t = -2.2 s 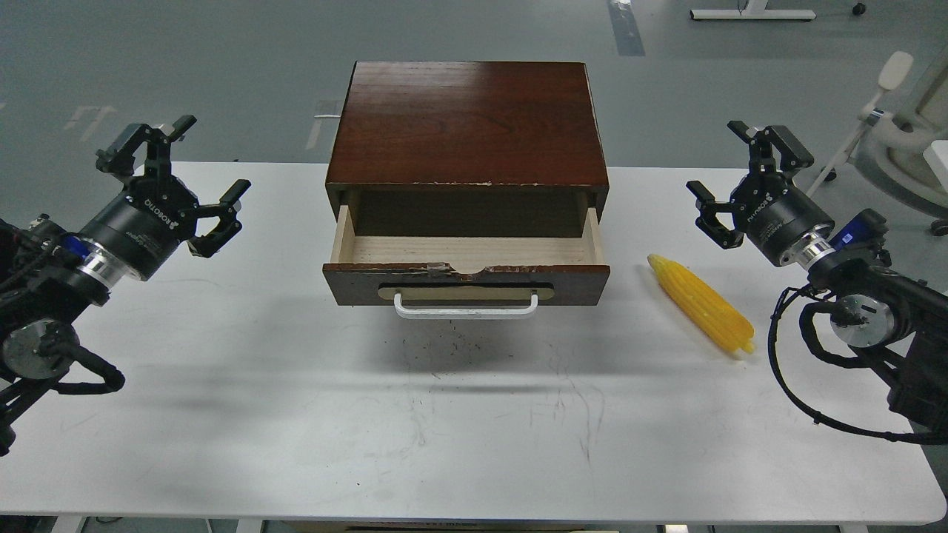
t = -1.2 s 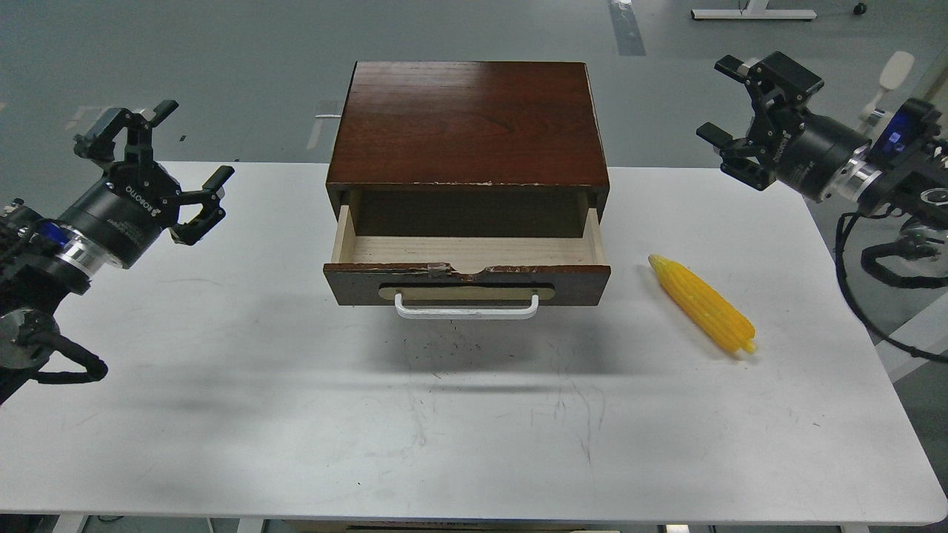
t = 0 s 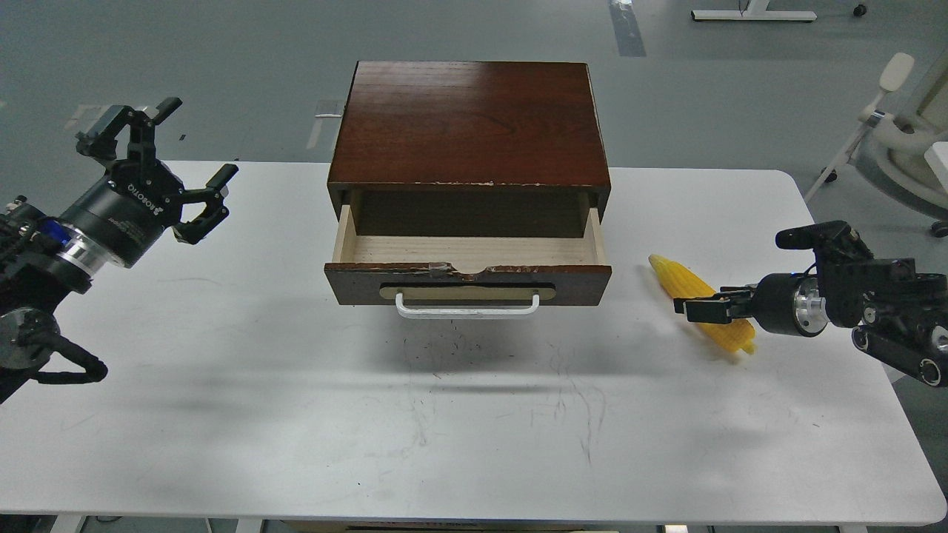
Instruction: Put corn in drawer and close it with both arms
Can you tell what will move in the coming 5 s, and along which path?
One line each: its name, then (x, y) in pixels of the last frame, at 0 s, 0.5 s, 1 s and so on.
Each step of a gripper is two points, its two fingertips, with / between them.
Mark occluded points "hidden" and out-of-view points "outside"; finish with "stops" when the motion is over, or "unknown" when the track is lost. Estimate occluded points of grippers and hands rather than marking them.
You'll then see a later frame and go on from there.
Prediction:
yellow corn cob: (702, 305) (696, 263) (644, 99) (475, 149) (464, 194) (459, 223) stops
robot's left gripper: (174, 100)/(229, 161) (170, 99)/(225, 159) (162, 92)/(218, 154) (148, 82)/(206, 146) (147, 82)/(206, 146) (145, 82)/(204, 146) (145, 82)/(203, 146) (152, 87)/(209, 151) (172, 100)/(221, 163) outside/(275, 53) (477, 242)/(477, 242)
robot's right gripper: (684, 303)/(722, 296) (704, 297)/(704, 297) (666, 60)/(666, 60) (483, 151)/(483, 151) (465, 211)/(470, 199) (462, 239)/(480, 190) (441, 100)/(482, 54) outside/(696, 40) (735, 144)/(705, 197) (732, 156)/(703, 208) (736, 165)/(708, 216)

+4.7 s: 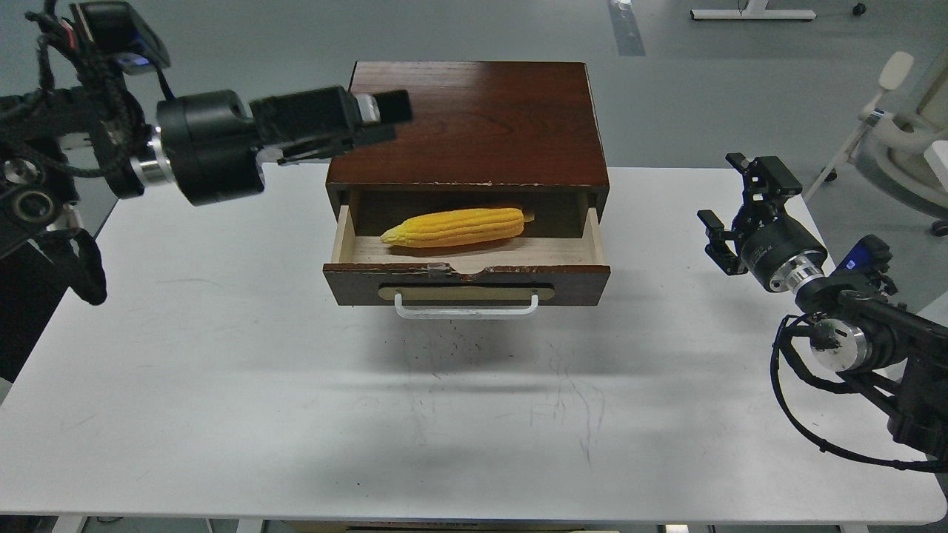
yellow corn cob: (456, 227) (456, 227) (456, 227) (456, 227) (456, 227) (456, 223) (456, 203) (454, 189) hidden hidden hidden
wooden drawer with white handle: (467, 255) (467, 255) (467, 255) (467, 255) (467, 255) (467, 251) (467, 228) (467, 213) (467, 204) (467, 191) (467, 191)
robot's left gripper: (414, 109)/(403, 125) (476, 339)/(476, 339) (458, 347)/(458, 347) (443, 335)/(443, 335) (439, 330)/(439, 330) (443, 319)/(443, 319) (431, 286)/(431, 286) (428, 267)/(428, 267) (428, 256)/(428, 256) (426, 241)/(426, 241) (431, 242)/(431, 242)
robot's right gripper: (736, 159)/(708, 211) (733, 170)/(706, 221) (735, 178)/(708, 229) (735, 181)/(709, 231) (734, 184)/(708, 235) (734, 185)/(708, 235) (736, 187)/(709, 237) (738, 190)/(711, 240) stops

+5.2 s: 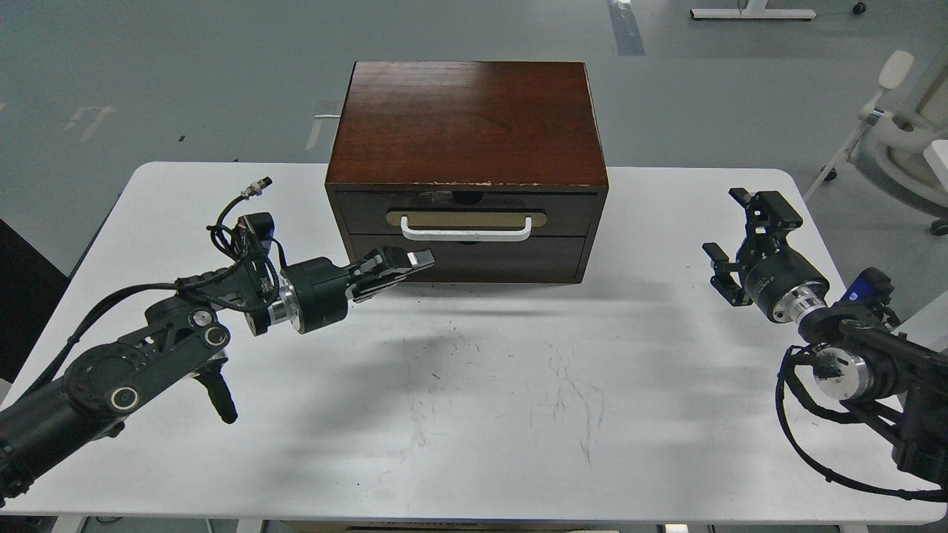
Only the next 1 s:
robot's left gripper: (433, 252)/(433, 252) (386, 169)/(394, 216) (176, 54)/(238, 121)

